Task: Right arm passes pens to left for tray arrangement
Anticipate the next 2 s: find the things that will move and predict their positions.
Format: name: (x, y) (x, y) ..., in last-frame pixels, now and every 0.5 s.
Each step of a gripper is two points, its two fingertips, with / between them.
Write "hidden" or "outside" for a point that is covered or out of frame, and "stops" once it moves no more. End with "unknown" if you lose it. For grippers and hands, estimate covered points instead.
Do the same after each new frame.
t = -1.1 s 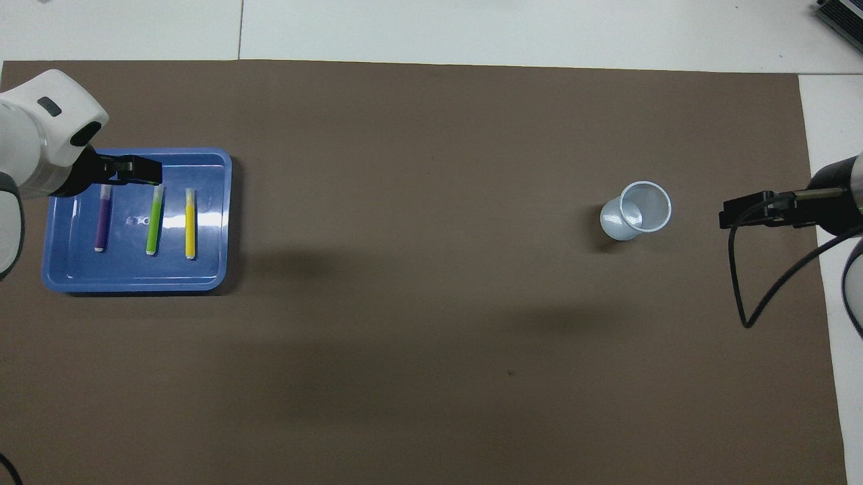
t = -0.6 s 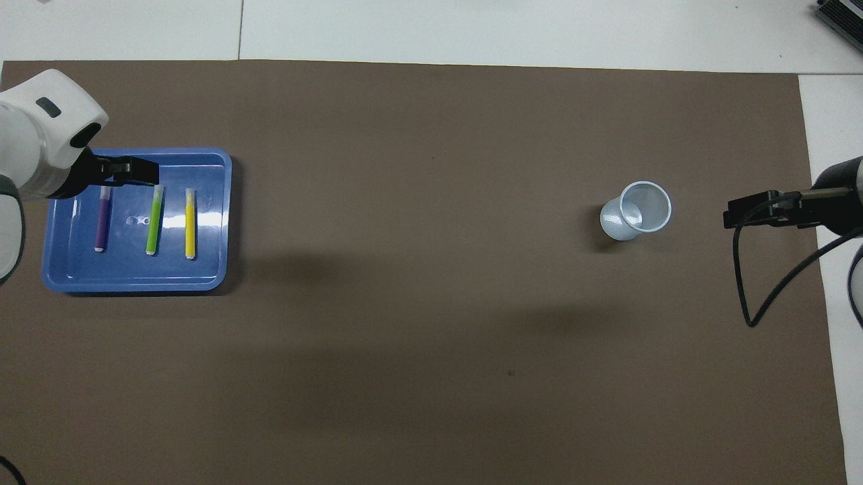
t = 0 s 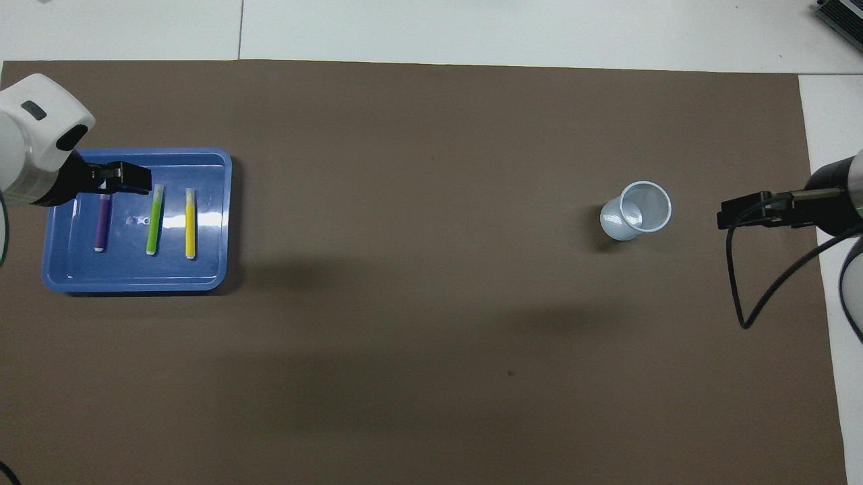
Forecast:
robot's left gripper: (140, 185)/(71, 189) (146, 198)/(77, 202) (146, 211)/(75, 217) (112, 222)/(36, 230) (93, 222)/(14, 224)

